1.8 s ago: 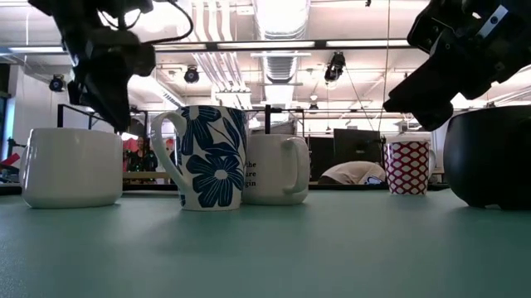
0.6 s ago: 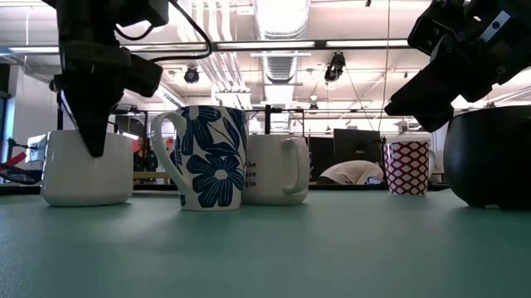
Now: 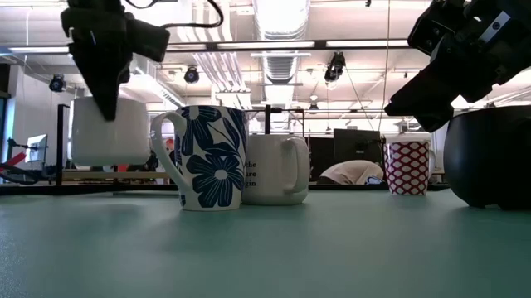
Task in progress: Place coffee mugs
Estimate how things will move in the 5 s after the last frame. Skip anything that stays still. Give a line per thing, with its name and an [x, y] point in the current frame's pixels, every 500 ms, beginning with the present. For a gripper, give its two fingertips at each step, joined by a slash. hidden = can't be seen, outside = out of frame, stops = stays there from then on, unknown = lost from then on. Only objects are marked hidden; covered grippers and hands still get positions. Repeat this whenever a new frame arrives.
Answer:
plain white mug: [109, 131] [126, 137] [127, 144] [126, 150] [123, 153] stops
robot's left gripper: [114, 120]/[114, 120] [134, 131]/[134, 131] [136, 139]/[136, 139] [138, 150]/[139, 150] [140, 147]/[142, 148] [137, 146]/[140, 147] [138, 132]/[141, 133] [159, 104]/[160, 104] [123, 79]/[124, 77] [13, 67]/[13, 63] outside

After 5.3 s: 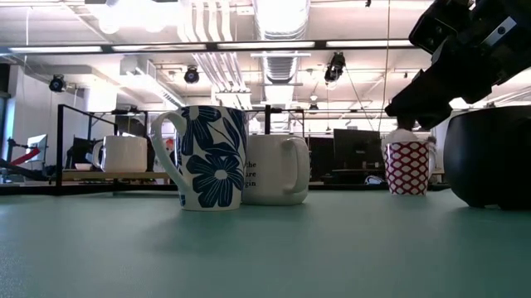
green patterned mug: hidden hidden hidden [41, 126] [102, 148] [117, 164] [122, 164] [119, 164] [116, 161] [116, 151] [119, 133]
robot's left gripper: outside outside outside [77, 110]/[77, 110] [123, 143]/[124, 144] [137, 156]/[138, 156] [136, 133]/[135, 132] [112, 144]/[100, 144] [106, 146]/[106, 146] [123, 135]/[123, 135] [123, 120]/[123, 120]

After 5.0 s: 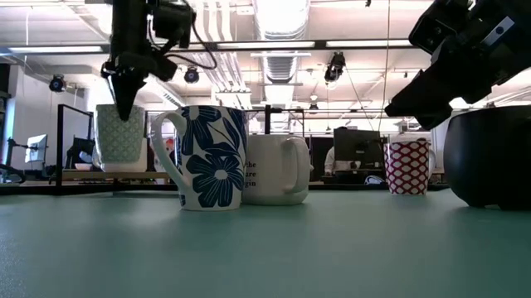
green patterned mug: [119, 133] [102, 138] [97, 144] stops
blue leaf-patterned mug: [201, 164] [201, 164] [201, 164] [201, 164] [201, 164] [201, 164] [201, 164] [201, 164] [201, 164] [198, 159] [189, 147]
robot's left gripper: [123, 120]/[123, 120] [108, 127]/[109, 127] [104, 134]/[104, 134] [99, 134]/[100, 134] [96, 133]/[97, 133] [97, 121]/[98, 121] [135, 109]/[136, 108] [167, 109]/[166, 108] [190, 131]/[185, 132] [190, 143]/[189, 143] [176, 121]/[176, 121]

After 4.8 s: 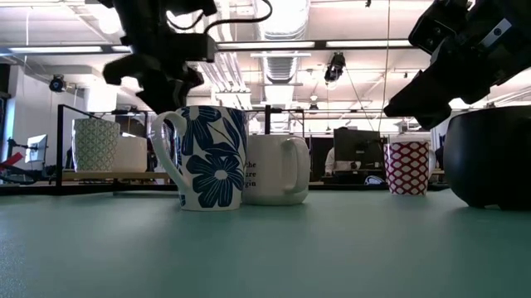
blue leaf-patterned mug: [193, 151] [183, 141] [170, 137] [158, 142] [155, 145] [157, 145] [164, 142] [168, 143] [166, 148] stops
robot's left gripper: [184, 132]/[183, 132] [169, 113]/[168, 113] [156, 122]/[155, 122] [145, 128]/[145, 129] [147, 131]/[144, 132] [151, 133]/[150, 133] [156, 131]/[156, 131] [156, 128]/[156, 128] [162, 140]/[162, 140] [159, 141]/[159, 141] [158, 140]/[156, 140]

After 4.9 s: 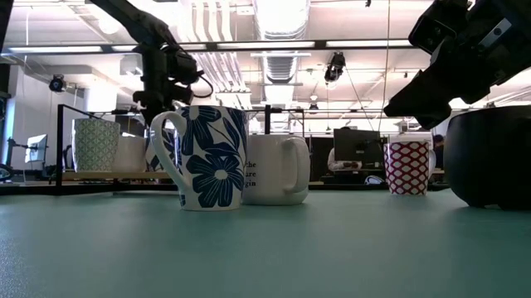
blue floral mug: [205, 157] [205, 157] [205, 157] [205, 157] [205, 157] [194, 153] [176, 142] [162, 120] [154, 126] [147, 137] [143, 143]
robot's left gripper: [158, 141]/[157, 141] [161, 124]/[159, 124] [178, 103]/[176, 101] [181, 104]/[182, 99] [196, 130]/[200, 126] [206, 144]/[206, 143] [178, 132]/[178, 132] [164, 108]/[164, 107] [148, 118]/[148, 118] [141, 131]/[142, 131] [137, 135]/[137, 135]
robot's right gripper: [391, 105]/[386, 111] [391, 105]/[386, 111] [392, 105]/[387, 111] [408, 103]/[398, 108] stops

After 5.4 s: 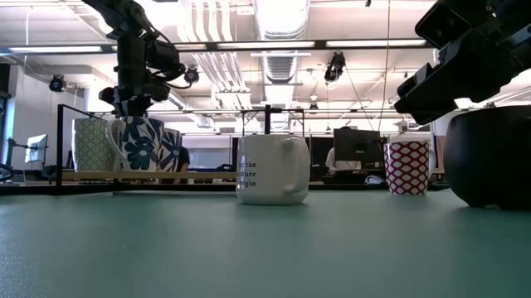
white mug with black lettering: [273, 170] [273, 170] [273, 170] [273, 170] [273, 170] [273, 170] [267, 168] [236, 158] [212, 165] [205, 171] [205, 171]
robot's left gripper: [131, 135]/[132, 135] [130, 134]/[132, 135] [139, 112]/[142, 112] [181, 92]/[182, 91] [218, 105]/[215, 105] [249, 131]/[242, 134] [251, 146]/[249, 147] [235, 140]/[235, 140] [209, 144]/[211, 144] [204, 139]/[205, 139] [194, 143]/[188, 145]

